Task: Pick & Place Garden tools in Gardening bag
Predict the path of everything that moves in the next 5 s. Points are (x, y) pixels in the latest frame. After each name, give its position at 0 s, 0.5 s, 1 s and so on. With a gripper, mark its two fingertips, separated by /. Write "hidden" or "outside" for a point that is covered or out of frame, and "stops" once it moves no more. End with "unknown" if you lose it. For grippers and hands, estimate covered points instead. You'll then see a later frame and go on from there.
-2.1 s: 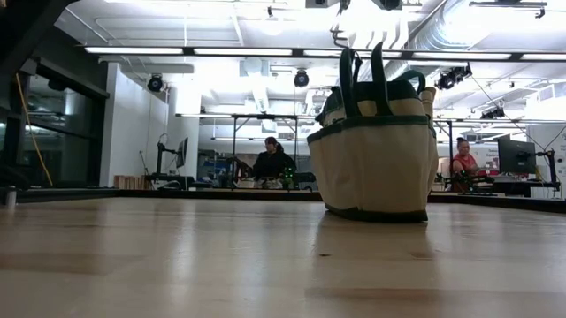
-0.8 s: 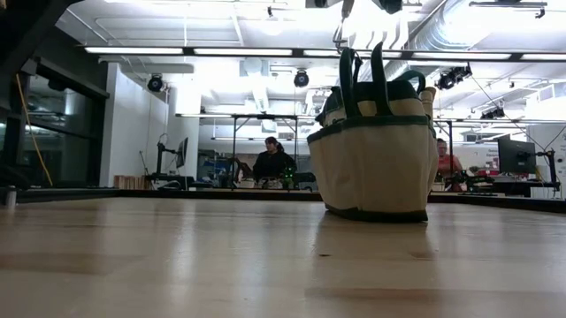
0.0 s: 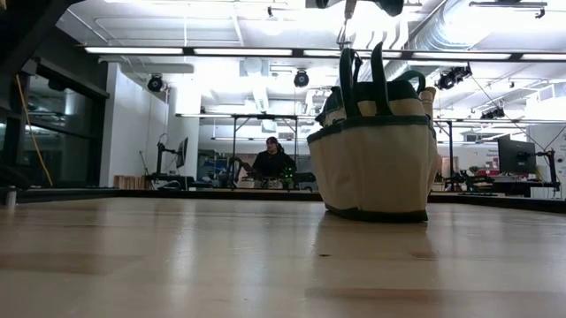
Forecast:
wooden-handled hand rake: (348, 13) (341, 26) (324, 40) (308, 53) (303, 48) (320, 40) (310, 40) (296, 52) (300, 68) (307, 78) (315, 83)
robot's left gripper: outside outside outside (333, 3)/outside outside outside outside outside (314, 15)/(314, 9) (323, 22)/(324, 16) (326, 18)/(326, 12)
robot's right gripper: outside outside/(347, 4) outside/(375, 8) (410, 3)/(411, 16) (415, 1)/(416, 13) (411, 4)/(415, 16) (414, 26)/(420, 36) (411, 25)/(417, 36) stops

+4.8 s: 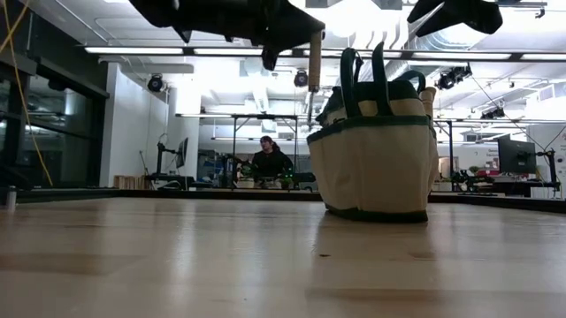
wooden-handled hand rake: (314, 81) (317, 87) (319, 101) (324, 109) (331, 116) (337, 124) stops
canvas gardening bag with green trim: (374, 148) (375, 148) (375, 148) (377, 148) (381, 148) (384, 148) stops
robot's left gripper: (326, 16)/(326, 10) (328, 20)/(329, 15) (332, 31)/(333, 26) (340, 47)/(340, 42) (348, 65)/(349, 61) (351, 61)/(352, 58) (353, 49)/(353, 44) (351, 58)/(352, 54) (351, 61)/(353, 43) (348, 54)/(350, 34) (336, 30)/(337, 20)

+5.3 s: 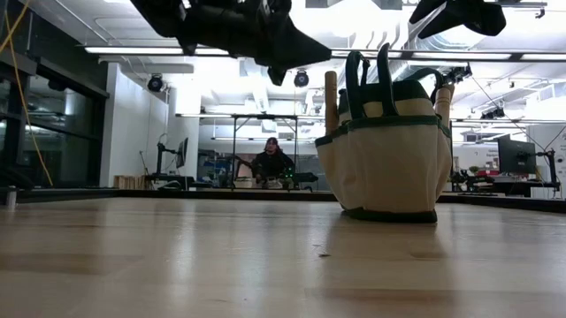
robot's left gripper: (332, 37)/(332, 37) (335, 59)/(335, 59) (333, 45)/(333, 45) (303, 37)/(303, 37) (278, 33)/(278, 33) (277, 24)/(277, 24) (291, 3)/(291, 3) outside outside outside (272, 22)/(272, 22)
robot's right gripper: (412, 25)/(419, 37) (406, 37)/(413, 48) (405, 38)/(413, 49) (407, 30)/(415, 40) (439, 25)/(446, 35) (458, 59)/(460, 65) (466, 42)/(466, 42) (470, 2)/(470, 2) (454, 24)/(454, 25) (440, 83)/(440, 83) (453, 74)/(453, 74)

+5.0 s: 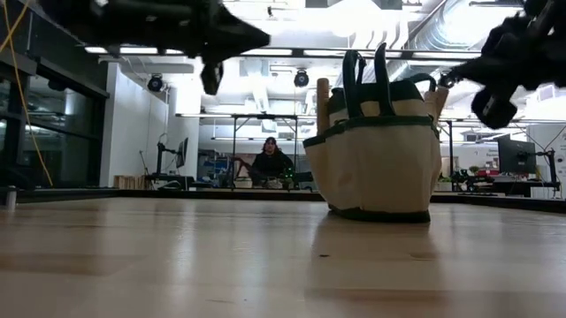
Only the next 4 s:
robot's left gripper: (272, 22)/(272, 22) (249, 48)/(249, 48) (247, 54)/(247, 54) (249, 34)/(249, 34) (212, 28)/(212, 28) (191, 38)/(191, 38) (186, 30)/(186, 30) (165, 38)/(165, 38) (138, 38)/(138, 38)
robot's right gripper: (453, 74)/(453, 74) (455, 89)/(455, 89) (447, 91)/(447, 91) (444, 73)/(444, 73) (448, 89)/(448, 89) (452, 89)/(452, 89) stops

